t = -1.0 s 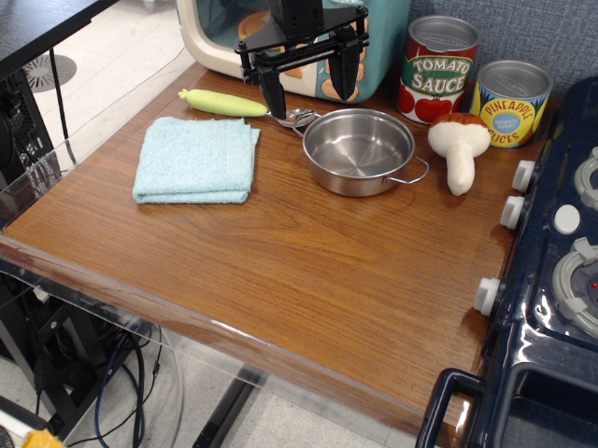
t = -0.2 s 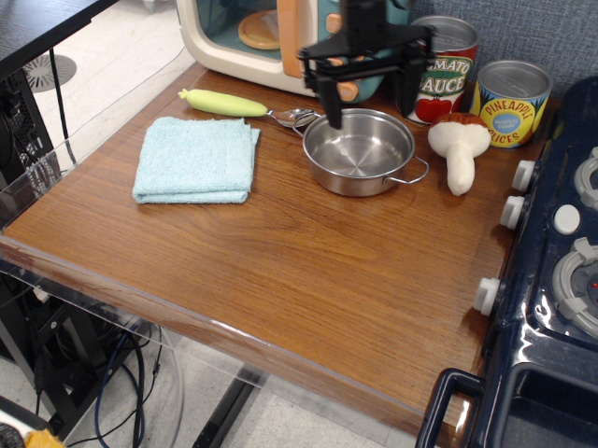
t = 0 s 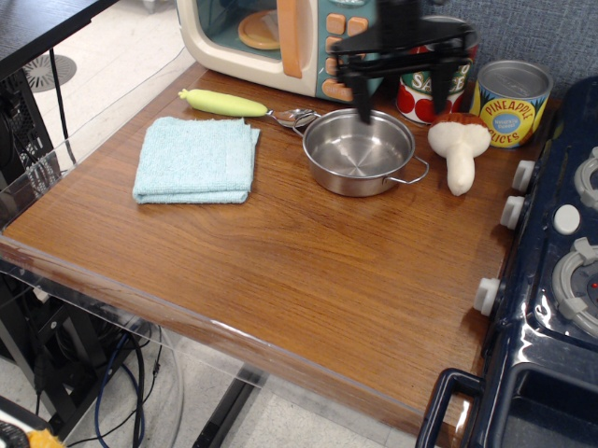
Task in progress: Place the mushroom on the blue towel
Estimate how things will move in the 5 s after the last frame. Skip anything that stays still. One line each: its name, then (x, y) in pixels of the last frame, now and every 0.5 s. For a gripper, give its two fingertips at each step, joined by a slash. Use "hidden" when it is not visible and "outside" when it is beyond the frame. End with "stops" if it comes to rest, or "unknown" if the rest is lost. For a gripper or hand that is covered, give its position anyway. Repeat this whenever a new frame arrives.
plush mushroom with brown cap: (459, 147) (459, 147) (459, 147) (461, 148) (464, 149) (435, 118) (390, 63) (262, 72) (195, 114) (198, 131) (200, 147)
black robot gripper: (365, 123)/(439, 114) (407, 147)/(480, 143) (422, 166)/(489, 167) (445, 176)/(498, 180) (458, 178)/(481, 179) (431, 146)/(453, 145) (390, 90)/(411, 88) (275, 99)/(295, 94) (213, 142)/(232, 134) (211, 160)/(236, 149) (209, 177)/(241, 163)

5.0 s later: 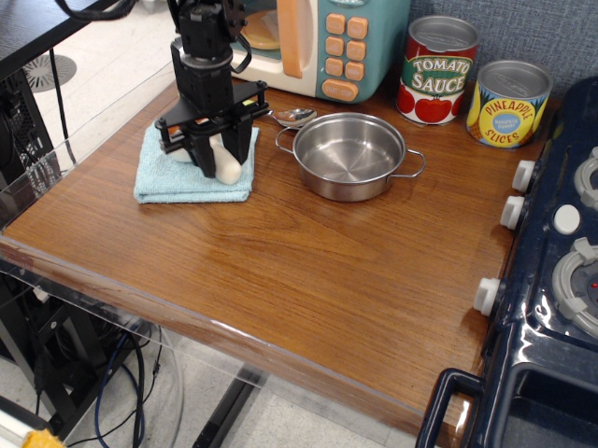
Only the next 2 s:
black robot gripper: (209, 177)/(241, 163) (206, 167)/(264, 150) (213, 145)/(274, 127) (219, 122)/(285, 105) (221, 118)/(287, 101)

